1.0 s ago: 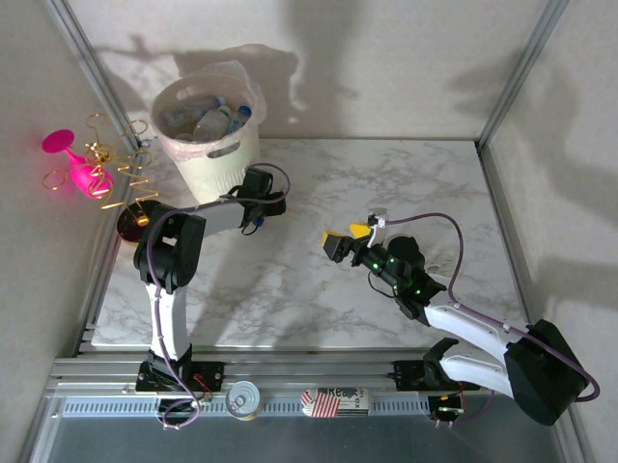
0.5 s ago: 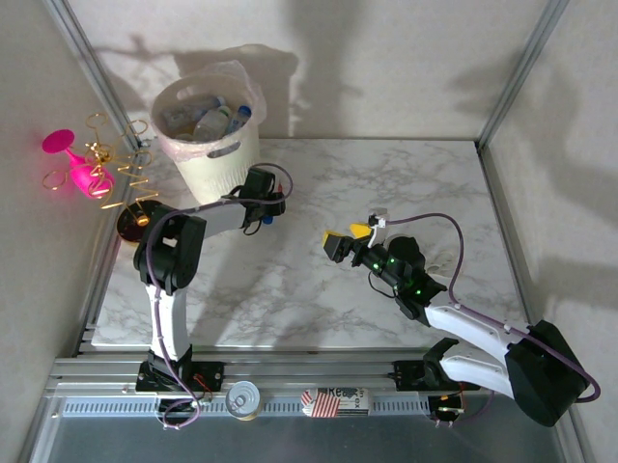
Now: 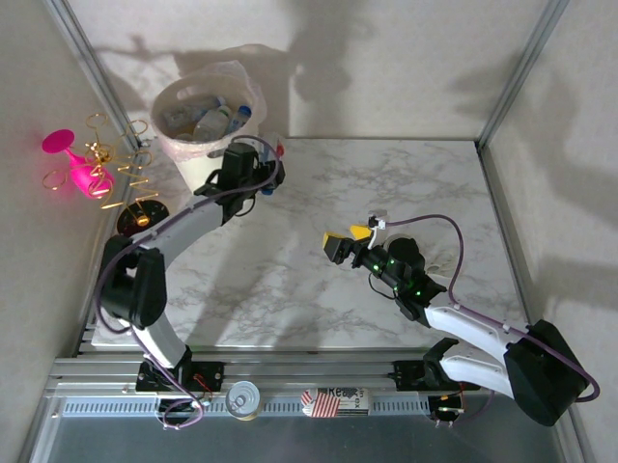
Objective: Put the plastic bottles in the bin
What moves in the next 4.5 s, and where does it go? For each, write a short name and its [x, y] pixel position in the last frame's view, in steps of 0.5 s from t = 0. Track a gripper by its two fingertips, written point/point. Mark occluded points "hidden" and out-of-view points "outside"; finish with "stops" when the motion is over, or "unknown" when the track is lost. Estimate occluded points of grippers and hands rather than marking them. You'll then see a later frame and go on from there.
clear plastic bottle with blue and red label: [270, 163] [235, 104] [214, 87] [201, 98] [212, 104] [228, 108] stops
robot's left gripper: [263, 170]/[279, 167] [256, 122]/[273, 120] [190, 88]/[208, 82] [196, 111]/[214, 105] [186, 109]/[220, 97] [178, 110]/[212, 96] [205, 188]/[235, 181] [176, 222]/[210, 210] [155, 230]/[188, 213] [162, 230]/[195, 217]
robot's right gripper: [326, 234]/[350, 228] [325, 235]/[349, 229] [328, 233]/[351, 226] [328, 234]/[352, 227] [328, 235]/[352, 228] [328, 235]/[354, 229] [357, 208]/[390, 208] [418, 198]/[451, 205] [414, 214]/[447, 219] [422, 221]/[455, 229]

